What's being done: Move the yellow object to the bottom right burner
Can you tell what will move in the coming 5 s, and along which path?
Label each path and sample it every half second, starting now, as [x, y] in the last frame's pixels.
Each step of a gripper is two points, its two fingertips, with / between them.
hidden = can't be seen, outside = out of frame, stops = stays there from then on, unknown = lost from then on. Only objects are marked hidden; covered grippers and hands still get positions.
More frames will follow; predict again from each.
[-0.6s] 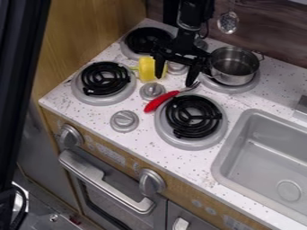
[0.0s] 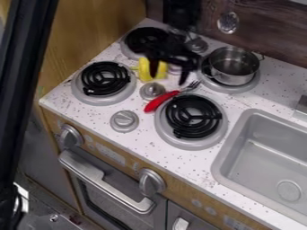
yellow bell pepper: [152, 68] [152, 68] [152, 68] [153, 68] [153, 68] [153, 65] [154, 59] [189, 80] [199, 101] [198, 109] [188, 108]
black robot gripper: [153, 77]/[181, 85] [143, 61]/[165, 68] [133, 46]/[149, 52] [139, 52]/[155, 61] [145, 59]/[161, 71] [145, 64]/[163, 76] [146, 59]/[166, 70] [179, 80]/[203, 91] [188, 99]/[214, 110] [184, 106]/[214, 117] [181, 98]/[213, 108]

